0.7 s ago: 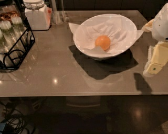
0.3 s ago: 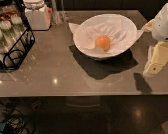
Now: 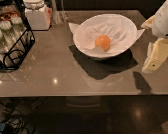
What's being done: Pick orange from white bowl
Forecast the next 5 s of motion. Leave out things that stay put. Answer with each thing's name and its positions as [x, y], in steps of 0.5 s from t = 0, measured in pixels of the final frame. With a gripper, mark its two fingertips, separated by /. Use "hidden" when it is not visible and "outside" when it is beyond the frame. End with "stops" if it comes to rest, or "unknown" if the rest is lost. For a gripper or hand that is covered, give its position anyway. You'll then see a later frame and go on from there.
robot gripper: [146, 71]/[142, 26] [136, 58]/[133, 17] [133, 52]/[130, 13] [132, 50]/[131, 12] [123, 47]/[122, 11] [121, 45]/[120, 15] [115, 45]/[115, 19] [108, 45]/[108, 23] [104, 47]/[103, 28] [103, 49]/[99, 32] [103, 50]/[99, 34]

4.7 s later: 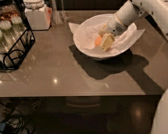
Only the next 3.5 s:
orange: [103, 43] [103, 43] [103, 42] [103, 42] [103, 44] [106, 38] [115, 29] [122, 22]
white paper liner: [105, 37] [105, 38] [105, 39] [104, 40] stops
robot gripper: [103, 50]/[99, 33] [103, 49]/[100, 34] [104, 49]/[101, 36] [104, 49]/[102, 37] [105, 50]/[102, 39] [105, 45]/[104, 33] [112, 39]/[112, 23] [118, 34]/[119, 16]

